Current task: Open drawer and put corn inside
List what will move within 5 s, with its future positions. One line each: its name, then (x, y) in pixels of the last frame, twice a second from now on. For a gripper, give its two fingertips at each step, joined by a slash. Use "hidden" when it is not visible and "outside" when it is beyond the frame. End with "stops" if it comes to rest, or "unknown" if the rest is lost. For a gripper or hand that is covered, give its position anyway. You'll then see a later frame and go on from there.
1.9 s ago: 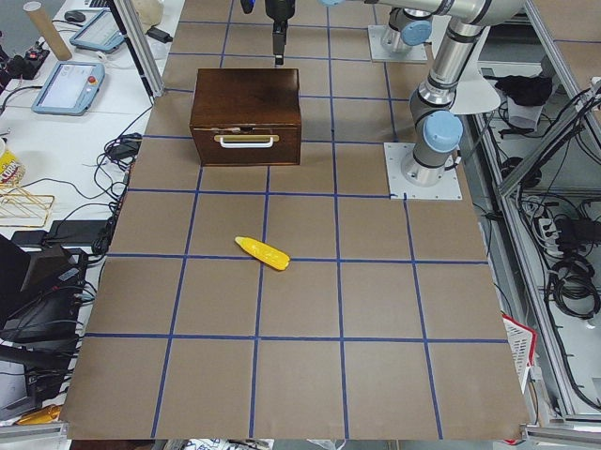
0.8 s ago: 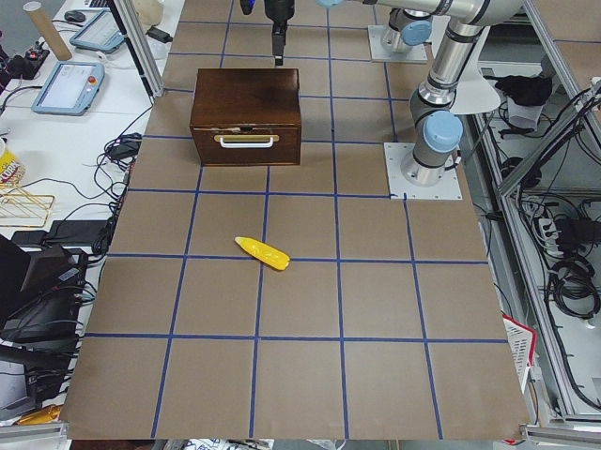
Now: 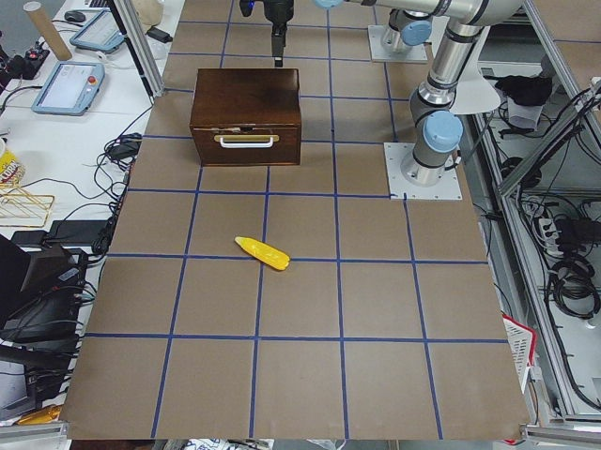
robot's left gripper: (279, 68)/(282, 49) (277, 68)/(280, 50) (271, 83)/(273, 64) (254, 114)/(257, 93) (244, 147)/(249, 124) (241, 159)/(246, 134) (242, 165)/(246, 140) stops

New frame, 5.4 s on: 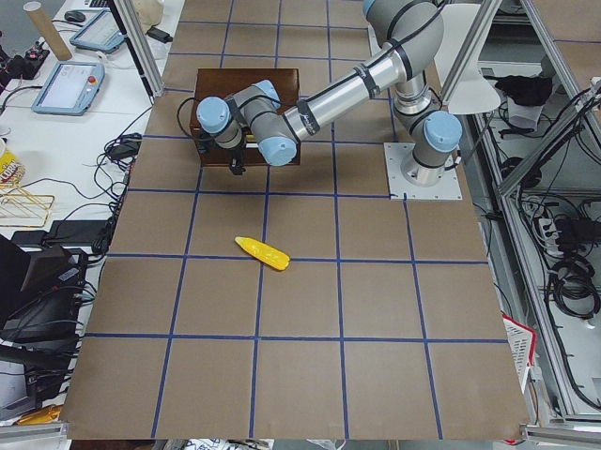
wooden drawer with white handle: (246, 130) (246, 130) (246, 133) (246, 136) (246, 141) (246, 148) (246, 152) (246, 154) stops
robot's left gripper: (243, 170)/(245, 145) (242, 171)/(244, 146) (239, 173)/(241, 148) (239, 179)/(241, 153) (239, 187)/(240, 161) (240, 194)/(240, 168) (241, 200)/(241, 174) (240, 203)/(240, 176) (240, 207)/(240, 180) (240, 207)/(240, 181) (239, 219)/(243, 193)

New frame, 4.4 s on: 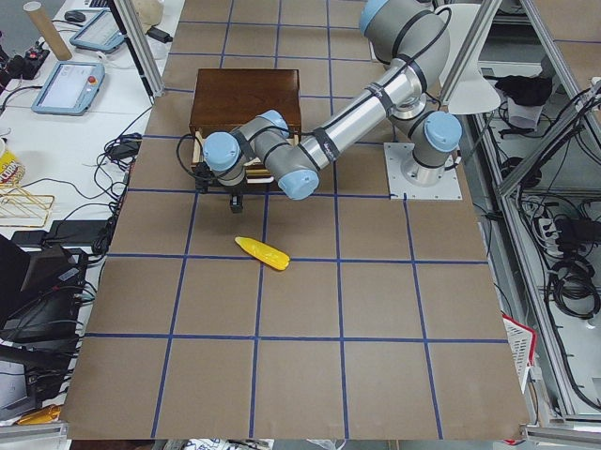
yellow corn cob: (263, 253) (263, 253) (263, 253) (263, 253) (263, 253) (263, 253) (260, 252) (252, 238) (236, 206) (220, 175) (219, 149)
robot's left gripper: (240, 207)/(240, 180) (239, 215)/(241, 189) (241, 241)/(250, 215) (256, 259)/(269, 235) (263, 268)/(276, 245) (264, 267)/(276, 247) (265, 262)/(272, 252) (257, 256)/(263, 245) (237, 232)/(242, 223) (227, 186)/(230, 179) (227, 155)/(228, 148)

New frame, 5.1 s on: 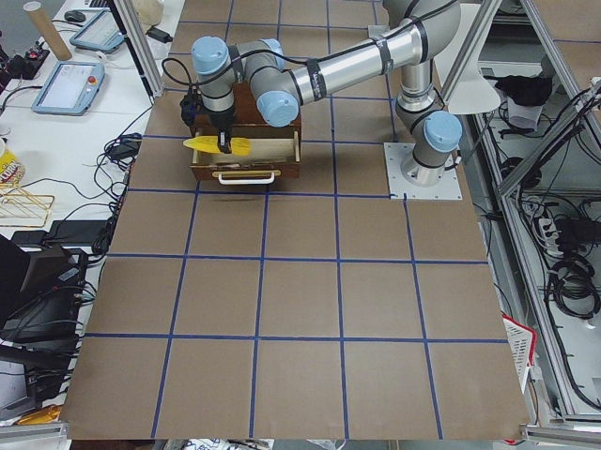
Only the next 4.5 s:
yellow corn cob: (219, 145) (225, 146) (231, 147) (236, 149) (239, 155) stops
robot's left gripper: (228, 154)/(228, 147) (235, 152)/(235, 145) (243, 154)/(244, 147) (245, 157)/(246, 144) (243, 155)/(244, 132) (243, 130)/(246, 108) (259, 85)/(264, 66) (277, 64)/(283, 45) stops

